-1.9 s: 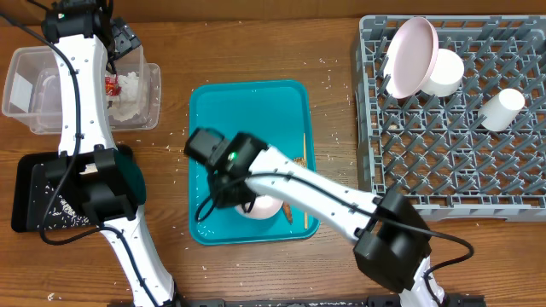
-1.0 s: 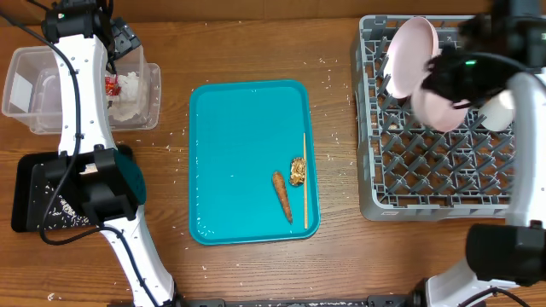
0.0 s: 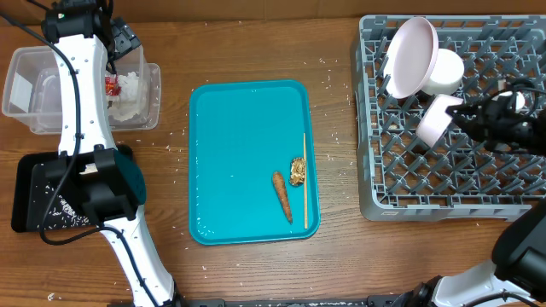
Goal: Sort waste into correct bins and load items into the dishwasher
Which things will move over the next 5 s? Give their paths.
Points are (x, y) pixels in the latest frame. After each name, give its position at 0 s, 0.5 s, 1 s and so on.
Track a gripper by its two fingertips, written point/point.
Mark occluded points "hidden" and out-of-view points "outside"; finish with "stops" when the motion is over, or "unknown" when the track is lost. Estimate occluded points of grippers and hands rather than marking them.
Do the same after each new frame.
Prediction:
small pink bowl: (438, 120) (447, 130) (450, 145) (450, 145) (450, 150) stops
robot's right gripper: (445, 112)/(445, 112) (468, 125)/(471, 130) (494, 153)/(504, 164) (469, 111)/(472, 114) (456, 145)/(456, 145) (442, 136)/(443, 136) (296, 121)/(328, 123) (278, 163)/(306, 163) (298, 164)/(303, 164) (307, 165)/(309, 165) (295, 172)/(296, 172)

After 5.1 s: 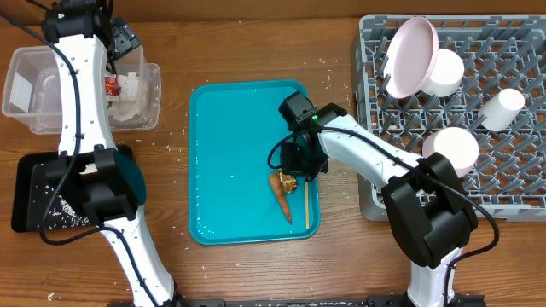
wooden chopstick: (306, 181) (306, 181) (306, 181) (306, 181) (305, 182) (302, 175) (361, 100) (391, 63) (379, 78) hidden hidden
carrot: (280, 197) (263, 210) (253, 223) (247, 230) stops
brown food scrap: (288, 179) (270, 188) stops
robot's right gripper: (292, 174)/(292, 174) (285, 188)/(285, 188) (298, 169)/(312, 170) (298, 172)/(311, 173) (303, 174)/(304, 174) (305, 171)/(305, 171) (376, 64)/(376, 64) (395, 51)/(395, 51) (377, 69)/(400, 71) (412, 45)/(446, 53) (522, 107)/outside

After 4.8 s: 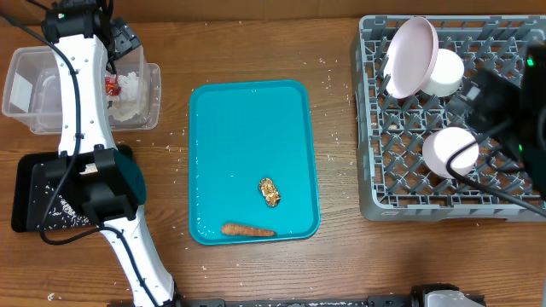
robot's left gripper: (87, 70)/(122, 45) (87, 70)/(122, 45) (87, 70)/(122, 45) (82, 46)/(114, 17) (174, 77)/(197, 46) (249, 113)/(291, 116) (248, 133)/(290, 143) (244, 169)/(286, 175) (246, 199)/(285, 191) (248, 200)/(280, 186) (264, 200)/(287, 189)
robot's right gripper: (470, 91)/(527, 121) outside outside outside stops

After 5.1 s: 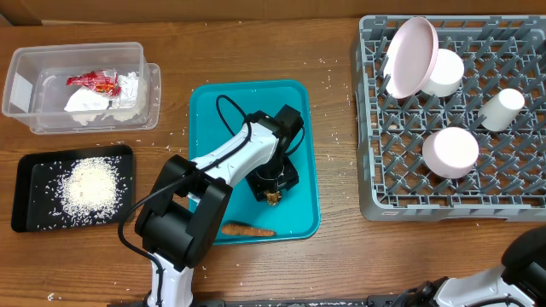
brown food scrap: (272, 191) (272, 188) (272, 188) (236, 175) (140, 134) (91, 157) (73, 183) (80, 188) stops
robot's left gripper: (265, 199)/(285, 190) (264, 192)/(276, 186) (263, 190)/(273, 185) (228, 178)/(236, 173) (142, 126)/(147, 119) (63, 169)/(66, 160) (72, 190)/(75, 180) (71, 196)/(77, 173) (103, 172)/(111, 150) (200, 127)/(222, 119) (242, 196)/(261, 196)

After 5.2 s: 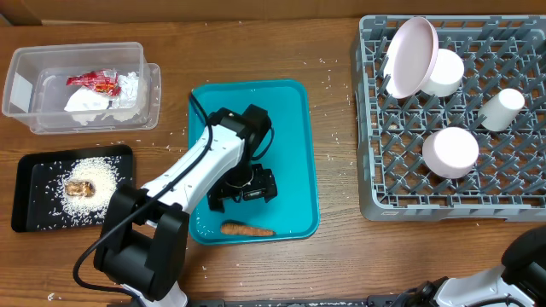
carrot: (247, 230) (247, 230) (247, 230) (247, 230) (252, 215) (256, 200) (260, 185) (259, 184) (257, 182) (214, 167) (135, 161)
robot's left gripper: (224, 212)/(264, 201) (242, 227)/(274, 200) (246, 235)/(270, 204) (246, 237)/(267, 205) (240, 221)/(260, 188) (234, 191)/(252, 163) (245, 197)/(262, 175) (249, 193)/(259, 182) (249, 184)/(255, 179) (207, 162)/(211, 156) (128, 173)/(130, 167)

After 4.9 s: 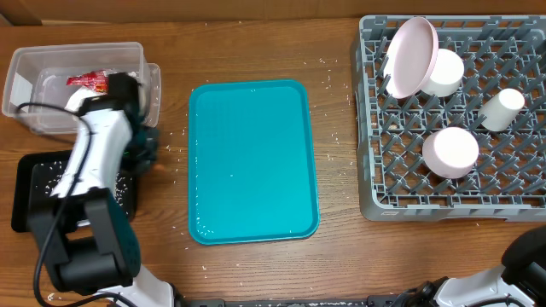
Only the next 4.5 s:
carrot: (143, 159) (99, 173) (90, 175) (94, 176) stops
robot's left gripper: (141, 168)/(143, 162) (89, 185)/(89, 178) (77, 175)/(79, 166) (78, 182)/(85, 163) (72, 175)/(79, 152) (64, 178)/(75, 130) stops

